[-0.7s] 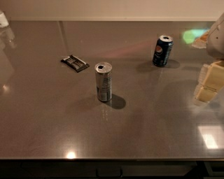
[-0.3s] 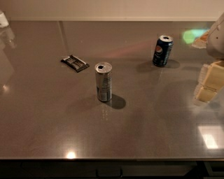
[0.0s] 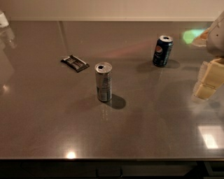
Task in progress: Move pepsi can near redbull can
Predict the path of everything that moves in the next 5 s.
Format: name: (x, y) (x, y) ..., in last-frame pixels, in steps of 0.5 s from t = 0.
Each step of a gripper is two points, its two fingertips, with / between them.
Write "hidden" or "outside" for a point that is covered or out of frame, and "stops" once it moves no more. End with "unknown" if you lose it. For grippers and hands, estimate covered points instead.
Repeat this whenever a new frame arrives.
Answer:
blue Pepsi can: (163, 51) (163, 51) (163, 51) (163, 51) (163, 51) (163, 51) (163, 51) (163, 49) (162, 47) (159, 47) (153, 51)
robot gripper: (197, 100)/(193, 43) (189, 87)/(191, 38) (181, 74)/(192, 33) (175, 62)/(193, 28) (169, 57)/(187, 29) (163, 54)/(178, 33) (158, 52)/(169, 37) (157, 50)/(162, 42) (157, 48)/(160, 41) (154, 48)/(158, 40) (149, 52)/(153, 43)

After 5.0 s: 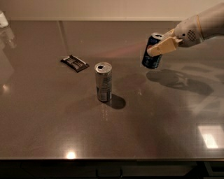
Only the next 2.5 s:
blue Pepsi can: (153, 51) (145, 60) (137, 69) (131, 75) (129, 77) (127, 80)
robot gripper: (149, 52)/(153, 43) (141, 62)/(144, 52) (133, 72)/(135, 61) (127, 80)/(129, 67) (126, 82)/(127, 69) (124, 85)/(126, 70)

